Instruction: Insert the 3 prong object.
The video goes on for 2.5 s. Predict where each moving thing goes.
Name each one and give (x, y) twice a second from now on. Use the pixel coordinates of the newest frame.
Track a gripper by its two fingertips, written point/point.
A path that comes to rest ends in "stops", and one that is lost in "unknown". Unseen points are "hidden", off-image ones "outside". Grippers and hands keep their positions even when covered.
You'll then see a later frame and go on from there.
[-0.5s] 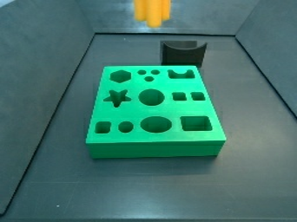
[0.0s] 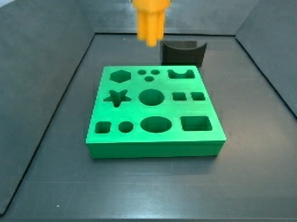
orange three-prong peg: (151, 16) (158, 32) (157, 49) (156, 51) (155, 53) (154, 56)
robot gripper: (131, 1)/(172, 1) (140, 28)/(176, 29) (140, 44)/(175, 45) (139, 48)/(174, 48) (139, 51)/(172, 51) (138, 54)/(171, 55)

